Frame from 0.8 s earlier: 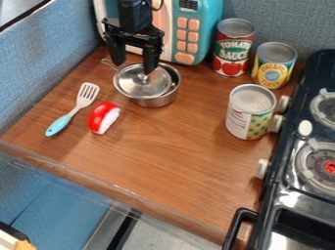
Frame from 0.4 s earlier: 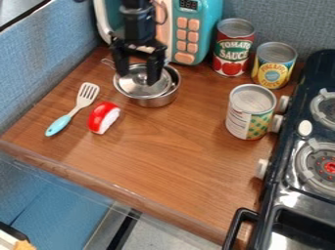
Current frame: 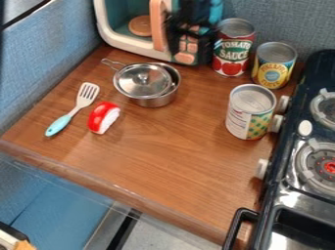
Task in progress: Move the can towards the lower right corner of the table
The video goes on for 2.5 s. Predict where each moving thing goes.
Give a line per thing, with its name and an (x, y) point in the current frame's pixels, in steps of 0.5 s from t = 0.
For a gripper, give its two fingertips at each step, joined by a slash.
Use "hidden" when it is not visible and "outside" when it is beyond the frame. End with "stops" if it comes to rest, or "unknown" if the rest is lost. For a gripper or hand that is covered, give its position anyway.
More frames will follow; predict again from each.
green and yellow patterned can: (251, 112) (251, 112) (245, 117) (231, 130) (218, 144) (207, 154)
black robot gripper: (174, 56)/(202, 64) (222, 68)/(253, 80) (245, 81)/(278, 96) (232, 95)/(264, 113) (218, 110)/(250, 131) (208, 122)/(239, 145)

